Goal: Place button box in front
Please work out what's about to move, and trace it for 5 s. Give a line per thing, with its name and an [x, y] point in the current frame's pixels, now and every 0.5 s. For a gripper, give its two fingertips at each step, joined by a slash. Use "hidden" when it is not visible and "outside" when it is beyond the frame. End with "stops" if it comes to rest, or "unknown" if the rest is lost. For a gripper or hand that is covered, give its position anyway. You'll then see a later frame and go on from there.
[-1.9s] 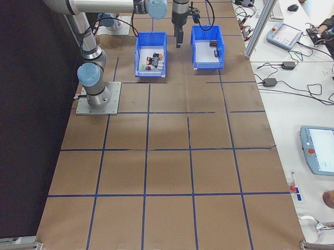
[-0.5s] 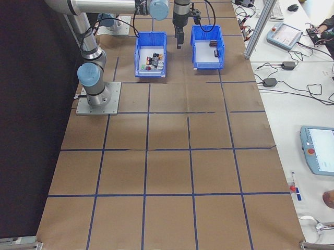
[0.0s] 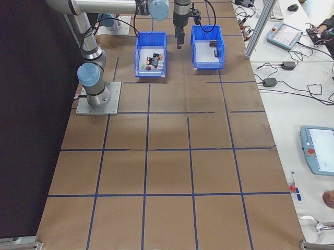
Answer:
robot's left gripper: outside outside outside/[167, 2] [143, 11]/[155, 15] [135, 24]/[147, 26] [134, 34]/[146, 36] [131, 39]/[143, 40] [130, 43]/[142, 45] [133, 50]/[142, 51] [138, 54]/[138, 54] [139, 52]/[139, 52]
robot's right gripper: [177, 38]/[179, 48] [182, 39]/[185, 49] [193, 35]/[202, 44] [192, 28]/[204, 34] [186, 25]/[199, 27] [189, 29]/[202, 29] [185, 34]/[198, 34] [186, 38]/[199, 38] [190, 42]/[197, 42] [193, 43]/[194, 43] [196, 42]/[196, 42]

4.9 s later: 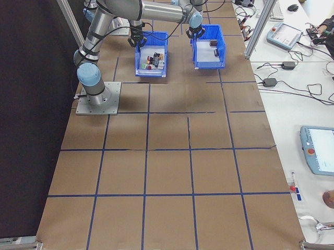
blue bin of colored buttons: [151, 54] [153, 42] [161, 30] [177, 24] [193, 33] [208, 42] [210, 46] [208, 49] [207, 52] stops
blue bin with two dark parts: [208, 47] [216, 49] [219, 58] [212, 73] [201, 79] [190, 85] [187, 85] [186, 85] [183, 84] [172, 81] [168, 73]
robot's left gripper: [139, 53]/[139, 53] [138, 41]/[138, 41] [149, 26]/[149, 26] [167, 21]/[167, 21] [185, 30]/[185, 30] [194, 42]/[195, 42] [190, 45]/[201, 45] [188, 43]/[201, 43] [186, 29]/[199, 29] [181, 3]/[190, 8] outside
robot's right gripper: [195, 42]/[195, 42] [200, 42]/[201, 42] [203, 54]/[203, 53] [193, 71]/[193, 71] [177, 76]/[178, 76] [169, 81]/[169, 81] [169, 81]/[169, 81] [167, 80]/[168, 80] [163, 79]/[164, 79] [154, 76]/[154, 76] [151, 68]/[151, 68]

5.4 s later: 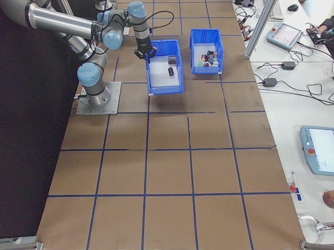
blue bin with two dark parts: [164, 67] [163, 62] [162, 56] [161, 53] [160, 54] stops
robot's right gripper: [148, 63]/[149, 63] [144, 58]/[144, 58] [145, 54]/[146, 53] [148, 49]/[148, 49] [146, 50]/[147, 50] [139, 49]/[151, 48] [139, 45]/[152, 45] [141, 44]/[154, 45] [156, 40]/[168, 44] [177, 35]/[184, 43] [182, 38]/[184, 48]

